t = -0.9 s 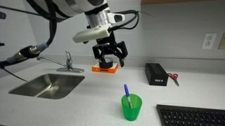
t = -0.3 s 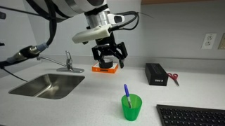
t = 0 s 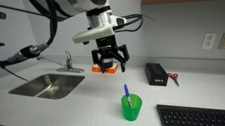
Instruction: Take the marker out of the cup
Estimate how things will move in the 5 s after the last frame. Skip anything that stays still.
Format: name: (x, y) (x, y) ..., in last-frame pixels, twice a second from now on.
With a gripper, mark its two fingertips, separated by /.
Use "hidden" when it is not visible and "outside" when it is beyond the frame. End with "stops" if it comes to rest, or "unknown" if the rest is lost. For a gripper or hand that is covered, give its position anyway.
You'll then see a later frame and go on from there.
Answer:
blue-capped marker: (129, 100) (129, 100) (129, 100) (129, 100) (129, 100) (132, 98) (135, 84) (109, 67) (91, 83) (92, 88) (94, 89)
gripper: (123, 71)/(105, 72) (129, 76)/(109, 77) (135, 85)/(114, 86) (138, 89)/(118, 89) (135, 89)/(126, 90) (133, 88)/(130, 88) (135, 72)/(132, 72) (111, 55)/(108, 55) (88, 75)/(85, 74) (97, 77)/(96, 77) (107, 72)/(98, 71)

